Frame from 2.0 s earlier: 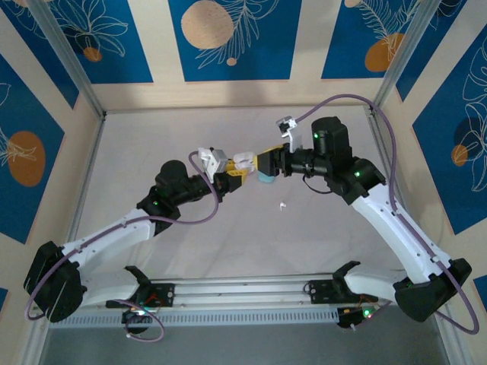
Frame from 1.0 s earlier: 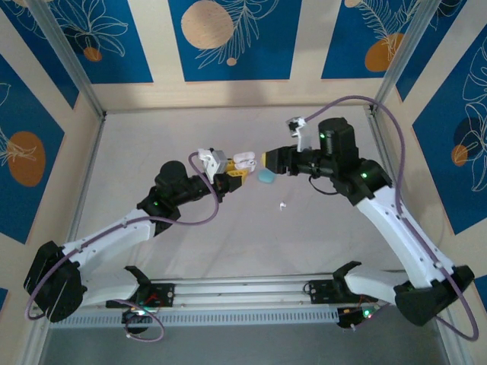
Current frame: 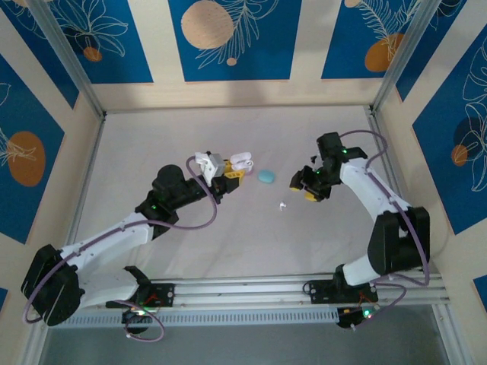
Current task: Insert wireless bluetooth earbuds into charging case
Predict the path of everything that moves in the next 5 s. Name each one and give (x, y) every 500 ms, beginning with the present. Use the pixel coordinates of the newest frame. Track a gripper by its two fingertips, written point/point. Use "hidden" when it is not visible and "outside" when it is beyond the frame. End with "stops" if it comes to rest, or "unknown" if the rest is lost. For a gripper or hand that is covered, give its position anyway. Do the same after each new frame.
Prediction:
white earbud charging case: (241, 162) (239, 160) (238, 161) (238, 161) (237, 161) (240, 162) (249, 164) stops
robot's left gripper: (241, 164)/(244, 169) (238, 163)/(242, 168) (237, 163)/(241, 168) (237, 163)/(241, 169) (236, 163)/(240, 168) (239, 164)/(243, 169) (252, 167)/(256, 172) (251, 162)/(255, 167) stops
robot's right gripper: (300, 188)/(312, 194) (287, 199)/(299, 201) (287, 200)/(296, 201) (287, 201)/(295, 202) (288, 201)/(295, 201) (283, 164)/(290, 165) (259, 141)/(266, 140) (252, 142)/(259, 141) (250, 146)/(257, 144) stops

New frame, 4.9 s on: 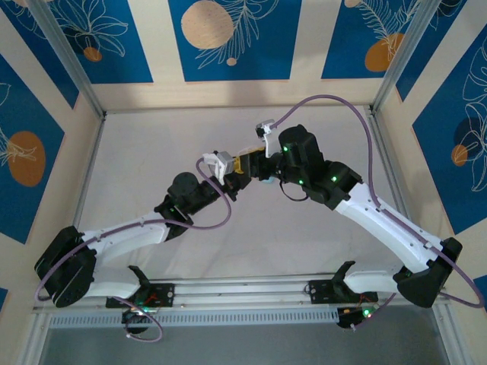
white earbud charging case: (251, 160) (251, 161) (251, 161) (254, 164) (255, 167) (256, 179) (256, 196) (254, 208) stops
robot's left gripper: (249, 159)/(254, 163) (249, 159)/(254, 164) (250, 161)/(254, 165) (252, 166)/(257, 172) (253, 168)/(258, 175) (253, 169)/(257, 175) (255, 202)/(259, 204) (252, 207)/(259, 207) (232, 201)/(248, 202) (164, 172)/(192, 174) (153, 165)/(180, 168)
robot's right gripper: (248, 148)/(258, 146) (249, 146)/(259, 144) (249, 137)/(260, 135) (267, 127)/(278, 128) (260, 148)/(270, 148) (272, 153)/(283, 154) (299, 165)/(310, 171) (299, 176)/(309, 182) (316, 173)/(332, 181) (317, 185)/(335, 186) (314, 172)/(334, 172)

